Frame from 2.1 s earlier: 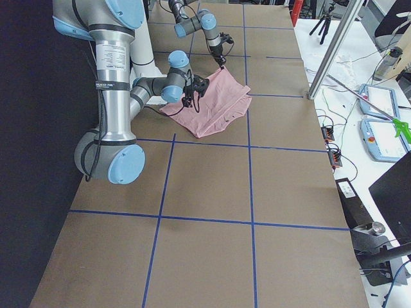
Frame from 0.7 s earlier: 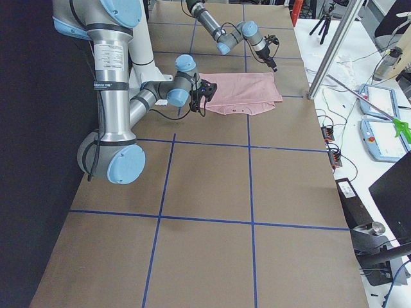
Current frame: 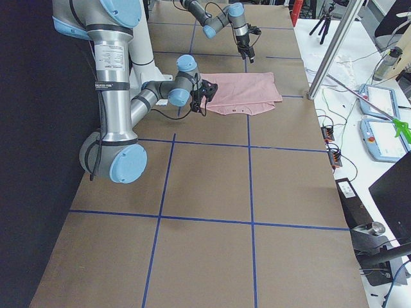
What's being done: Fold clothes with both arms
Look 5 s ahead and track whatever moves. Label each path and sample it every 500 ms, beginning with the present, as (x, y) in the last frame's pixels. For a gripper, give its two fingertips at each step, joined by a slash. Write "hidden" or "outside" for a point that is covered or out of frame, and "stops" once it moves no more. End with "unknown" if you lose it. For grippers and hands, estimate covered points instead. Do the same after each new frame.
robot's left gripper: (245, 60)/(252, 64) (217, 64)/(225, 67) (198, 72)/(207, 77) (196, 73)/(204, 78) (196, 73)/(204, 78) (196, 74)/(203, 78) (199, 77)/(199, 77) stops

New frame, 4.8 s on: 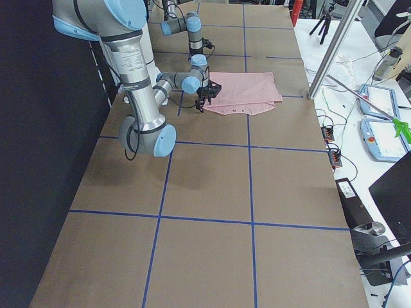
pink shirt: (241, 93) (241, 93) (240, 93) (240, 93) (240, 93) (239, 92) (228, 91) (220, 91) (223, 91) (226, 92) (231, 94)
robot's left gripper: (199, 74)/(199, 74) (199, 74)/(199, 74) (199, 73)/(199, 74) (199, 73)/(199, 73) (199, 73)/(199, 73) (198, 73)/(198, 73) (188, 69)/(188, 69) (179, 65)/(179, 65) (193, 62)/(193, 62) (206, 65)/(206, 65) (233, 64)/(234, 64)
robot's right gripper: (209, 102)/(202, 112) (209, 103)/(203, 112) (209, 104)/(203, 111) (207, 107)/(205, 110) (207, 108)/(207, 109) (207, 102)/(207, 103) (195, 94)/(195, 95) (185, 91)/(185, 91) (196, 91)/(196, 91) (207, 91)/(207, 91) (234, 91)/(234, 91)

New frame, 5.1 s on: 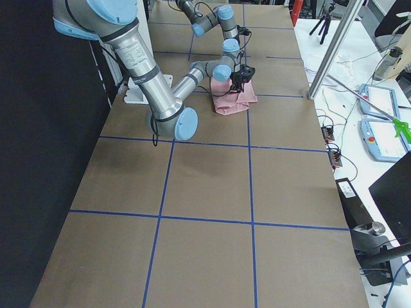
pink shirt: (232, 94) (244, 95) stops
robot's left gripper: (238, 64)/(239, 64) (260, 59)/(264, 61) (260, 54)/(267, 58) (265, 33)/(270, 37) (261, 12)/(262, 17) outside/(250, 4) outside/(242, 3) outside/(237, 6) stops
robot's right gripper: (239, 91)/(238, 92) (265, 103)/(263, 106) (279, 103)/(272, 113) (298, 116)/(293, 129) (293, 141)/(295, 158) (265, 155)/(268, 175) (248, 177)/(249, 198) (238, 190)/(238, 211) (234, 191)/(234, 213) (234, 186)/(234, 208) (233, 187)/(233, 209)

